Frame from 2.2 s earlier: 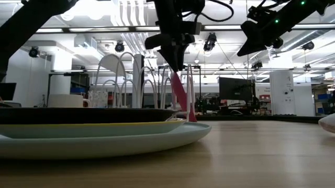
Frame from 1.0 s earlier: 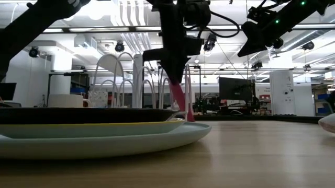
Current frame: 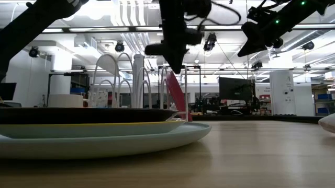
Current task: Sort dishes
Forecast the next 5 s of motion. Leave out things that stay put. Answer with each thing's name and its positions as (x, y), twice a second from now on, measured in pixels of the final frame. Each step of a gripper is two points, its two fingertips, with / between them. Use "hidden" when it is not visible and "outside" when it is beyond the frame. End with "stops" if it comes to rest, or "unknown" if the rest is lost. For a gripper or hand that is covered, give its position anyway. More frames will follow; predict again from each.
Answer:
robot's left gripper: (178, 72)/(178, 72) (168, 68)/(167, 68) (168, 57)/(168, 57) (168, 43)/(168, 43) (173, 37)/(173, 37) (173, 37)/(173, 37) (168, 39)/(168, 39) (168, 39)/(168, 39) (170, 34)/(170, 34) (177, 31)/(177, 31) (175, 32)/(175, 32)
robot's right gripper: (239, 56)/(239, 56) (239, 56)/(239, 56) (222, 78)/(222, 78) (202, 110)/(202, 110) (188, 117)/(188, 117) (184, 112)/(184, 112) (187, 114)/(187, 114) (191, 117)/(191, 117) (202, 83)/(202, 83) (186, 69)/(186, 69) (186, 80)/(186, 80)

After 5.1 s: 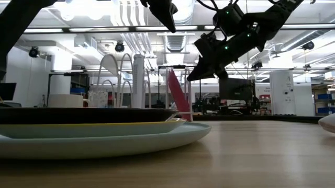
terracotta plate with white flower: (81, 115) (81, 115) (81, 115) (81, 115) (81, 115) (81, 115) (81, 115) (81, 115) (84, 112) (93, 104) (104, 99)
robot's left gripper: (175, 32)/(175, 32) (175, 29)/(175, 29) (180, 18)/(180, 18) (140, 21)/(140, 21) (80, 47)/(80, 47) (50, 34)/(50, 34) (24, 63)/(24, 63) (18, 101)/(18, 101) (25, 126)/(25, 126) (44, 135)/(44, 135) (68, 122)/(68, 122)
robot's right gripper: (188, 81)/(188, 81) (199, 77)/(199, 77) (216, 61)/(216, 61) (224, 70)/(224, 70) (236, 59)/(236, 59) (210, 26)/(209, 28) (177, 44)/(178, 51) (161, 89)/(167, 94) (158, 101)/(166, 109) (154, 98)/(163, 109) (153, 95)/(157, 104)

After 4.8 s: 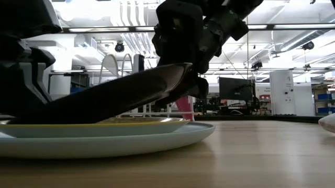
terracotta plate with white flower: (100, 98) (110, 100) (132, 76) (164, 21) (174, 17) (172, 32) (167, 53) (163, 74) (158, 83) (158, 92) (156, 92)
robot's left gripper: (62, 127)/(62, 127) (74, 106)/(74, 106) (67, 26)/(67, 26) outside outside outside outside outside outside stops
robot's right gripper: (150, 89)/(157, 103) (151, 90)/(152, 93) (164, 57)/(164, 58) outside outside (174, 14)/(174, 13) (166, 37)/(166, 36) (162, 55)/(162, 55) (157, 64)/(157, 64) (156, 75)/(156, 74) (156, 75)/(155, 74)

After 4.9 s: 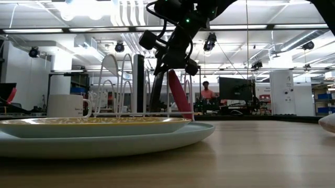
robot's left gripper: outside outside outside outside outside outside (64, 5)/(64, 5) (42, 7)/(42, 7) (34, 23)/(34, 23) (19, 74)/(19, 74) (35, 88)/(35, 88)
robot's right gripper: (156, 75)/(155, 74) (156, 74)/(154, 73) (152, 68)/(147, 64) (148, 61)/(142, 56) (152, 51)/(146, 45) (174, 33)/(174, 30) (198, 39)/(198, 39) (215, 59)/(216, 59) (212, 79)/(212, 80) (194, 80)/(199, 89) (172, 90)/(182, 104)

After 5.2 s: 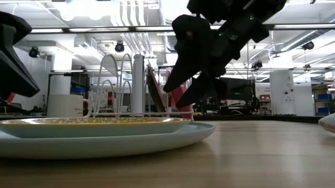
yellow patterned plate: (93, 127) (93, 127) (93, 127) (92, 126) (92, 125) (92, 125) (91, 122) (90, 115) (97, 98) (116, 87) (142, 57)
robot's left gripper: (36, 93)/(36, 93) (37, 102)/(37, 102) (36, 114)/(36, 114) (36, 130)/(36, 130) (40, 131)/(40, 131) (46, 132)/(46, 132) (54, 130)/(54, 130) (61, 121)/(61, 121) (66, 93)/(66, 93) (69, 61)/(69, 61) (72, 8)/(72, 8)
robot's right gripper: (166, 91)/(177, 106) (168, 98)/(179, 113) (161, 92)/(172, 111) (165, 97)/(177, 116) (168, 98)/(180, 117) (158, 108)/(171, 130) (144, 112)/(153, 132) (145, 117)/(147, 119) (147, 82)/(147, 82) (154, 65)/(154, 65) (166, 48)/(166, 48)

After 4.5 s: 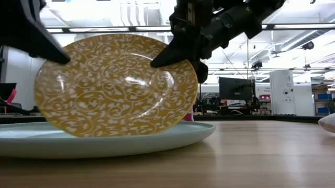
yellow patterned plate: (116, 87) (142, 57) (167, 23) (179, 5) (172, 15) (160, 31) (154, 35) (149, 44) (145, 56) (142, 69) (139, 81)
robot's left gripper: (69, 61)/(69, 61) (72, 8)/(72, 8) outside outside outside outside outside (64, 0)/(64, 0) (63, 14)/(63, 14) (65, 12)/(65, 12) (68, 7)/(68, 7)
robot's right gripper: (154, 65)/(154, 65) (166, 48)/(166, 48) (192, 5)/(192, 5) outside outside (162, 17)/(162, 17) (155, 19)/(155, 19) (150, 28)/(150, 28) (144, 41)/(144, 41) (142, 52)/(142, 52) (138, 65)/(138, 65)

